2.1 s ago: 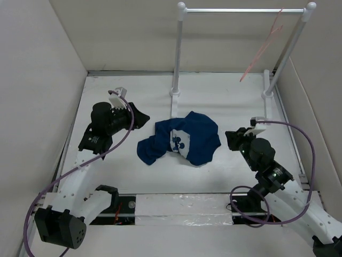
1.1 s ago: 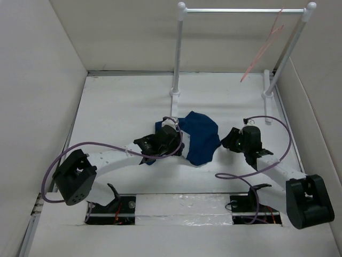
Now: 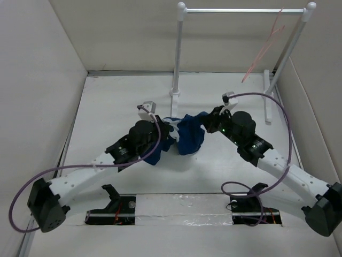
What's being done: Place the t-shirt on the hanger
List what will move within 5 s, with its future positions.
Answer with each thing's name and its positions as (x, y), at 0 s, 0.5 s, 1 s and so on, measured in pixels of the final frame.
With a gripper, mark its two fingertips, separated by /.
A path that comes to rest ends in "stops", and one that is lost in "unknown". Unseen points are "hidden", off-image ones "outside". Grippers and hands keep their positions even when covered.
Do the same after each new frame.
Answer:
navy blue t-shirt: (175, 136) (156, 132) (155, 142) (168, 150) (172, 152) stops
robot's left gripper: (168, 126)/(170, 126) (118, 109)/(119, 109) (156, 124)/(158, 124) (158, 131)/(160, 131) (158, 135)/(165, 135) (190, 131)/(195, 132) (191, 128)/(198, 130) (195, 125)/(201, 127) (195, 122)/(199, 124) (195, 121)/(197, 122) (194, 121)/(196, 121)
robot's right gripper: (199, 116)/(199, 116) (193, 84)/(193, 84) (190, 84)/(190, 84) (197, 108)/(197, 108) (207, 119)/(207, 119) (204, 115)/(204, 115) (205, 112)/(205, 112) (205, 112)/(205, 112) (206, 112)/(206, 112) (208, 112)/(208, 112) (205, 111)/(209, 110)

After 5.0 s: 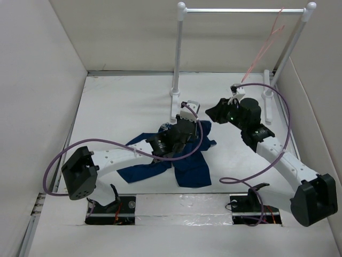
navy blue t-shirt: (172, 154) (172, 154) (172, 155) (172, 155) (172, 155) (172, 155) (172, 154) (171, 152) (169, 149) stops
pink wire hanger: (264, 46) (264, 46) (264, 46) (264, 46) (264, 47) (269, 45) (266, 54) (242, 89) (225, 123) (220, 143) (216, 139)
robot's left gripper: (194, 121)/(196, 121) (200, 126)/(202, 127) (200, 129)/(202, 130) (198, 134)/(200, 134) (198, 133)/(200, 134) (198, 133)/(200, 134) (197, 132)/(199, 133) (187, 117)/(189, 118) (178, 104)/(180, 104) (180, 100)/(182, 101) (180, 103)/(182, 103)
robot's right gripper: (205, 111)/(209, 110) (225, 79)/(225, 79) (259, 38)/(273, 41) (258, 40)/(270, 43) (264, 47)/(265, 47) (269, 44)/(269, 44) (268, 52)/(268, 52) (236, 86)/(236, 86) (229, 131)/(229, 131) (221, 144)/(221, 144) (218, 137)/(218, 137)

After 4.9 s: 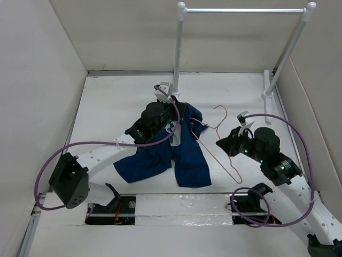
navy blue t-shirt: (168, 148) (169, 146) (169, 142) (167, 134) (167, 127) (172, 126) (173, 126) (173, 125) (180, 119) (176, 121) (176, 125)
pink wire hanger: (217, 142) (212, 130) (201, 120) (194, 116) (196, 114) (199, 113) (198, 114) (196, 112) (192, 114) (176, 112) (173, 122)
robot's left gripper: (184, 103)/(186, 103) (178, 100)/(180, 101) (197, 118)/(199, 119) (206, 126)/(208, 127) (190, 124)/(202, 131) (175, 101)/(188, 99) (185, 95)/(198, 92) (194, 97)/(201, 95) (190, 103)/(192, 103) (174, 105)/(176, 104) (174, 116)/(176, 116)
robot's right gripper: (216, 142)/(216, 142) (222, 125)/(222, 125) (203, 118)/(203, 118) (187, 113)/(187, 113) (200, 112)/(200, 112) (204, 113)/(204, 113) (202, 114)/(202, 114) (196, 114)/(196, 114) (187, 122)/(187, 122) (197, 123)/(202, 120) (187, 106)/(197, 100)

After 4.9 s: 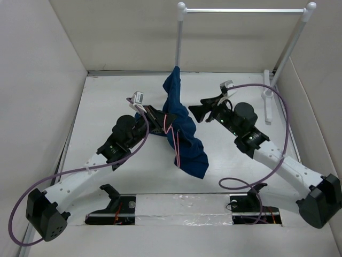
navy blue t-shirt: (176, 125) (175, 125) (175, 124) (175, 123) (173, 118) (170, 123) (169, 131) (169, 135) stops
pink wire hanger: (174, 122) (169, 122) (170, 119) (169, 117) (169, 109) (165, 112) (163, 116) (167, 121) (167, 124) stops
robot's left gripper: (175, 115)/(176, 115) (169, 114)/(171, 114) (170, 112)/(172, 112) (168, 110)/(170, 109) (168, 99)/(170, 99) (167, 97)/(168, 96) (164, 107)/(165, 106) (167, 113)/(168, 112) (169, 116)/(170, 115) (170, 119)/(171, 118) (170, 119)/(171, 118)
robot's right gripper: (189, 106)/(199, 100) (196, 129)/(196, 129) (188, 151)/(196, 144) (186, 149)/(186, 149) (182, 169)/(182, 169) (175, 175)/(175, 175) (170, 150)/(170, 150) (169, 157)/(179, 148) (177, 138)/(186, 132) (174, 131)/(180, 126) (169, 136)/(174, 132)

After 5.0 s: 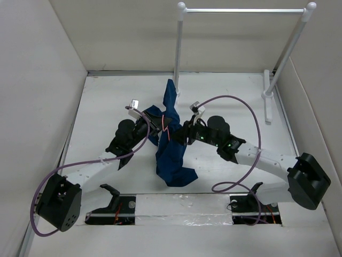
pink wire hanger: (168, 126) (168, 127) (167, 126) (168, 127) (172, 129) (173, 129) (173, 129) (173, 129) (173, 129) (174, 128) (180, 125)
robot's left gripper: (170, 119)/(171, 118) (170, 121)/(171, 120) (171, 121)/(172, 120) (171, 122)/(172, 121) (175, 127)/(176, 125) (175, 126)/(176, 125) (176, 126)/(176, 124) (176, 127)/(176, 126) (176, 126)/(176, 125) (175, 126)/(176, 124) (171, 115)/(177, 111)
robot's right gripper: (169, 136)/(174, 132) (174, 131)/(174, 131) (177, 117)/(177, 117) (172, 115)/(173, 115) (186, 118)/(195, 113) (179, 169)/(186, 163) (175, 164)/(184, 158) (171, 158)/(173, 156) (169, 157)/(174, 154) (175, 154)/(175, 154) (188, 149)/(188, 149)

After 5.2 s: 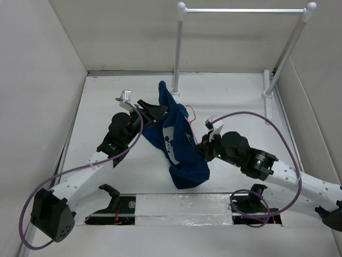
navy blue t-shirt: (176, 141) (179, 142) (181, 141) (179, 135) (180, 134) (184, 137) (192, 130) (214, 111) (237, 87) (252, 77) (255, 78)
pink wire hanger: (184, 124) (188, 124) (186, 120) (187, 114) (190, 110) (195, 110) (211, 103) (239, 78) (264, 48) (278, 41) (285, 45)
robot's left gripper: (161, 109)/(166, 106) (159, 111)/(165, 111) (168, 110)/(175, 113) (160, 99)/(162, 100) (139, 82)/(141, 82) (142, 95)/(151, 93) (157, 96)/(163, 95) (181, 115)/(184, 116) (177, 132)/(181, 134) (174, 135)/(179, 138) (175, 136)/(181, 138)
robot's right gripper: (193, 147)/(193, 147) (197, 145)/(197, 145) (197, 144)/(197, 144) (200, 137)/(200, 137) (201, 122)/(201, 122) (204, 128)/(204, 128) (221, 122)/(221, 122) (242, 93)/(242, 93) (264, 62)/(264, 62) (274, 52)/(274, 52) (285, 48)/(285, 48)

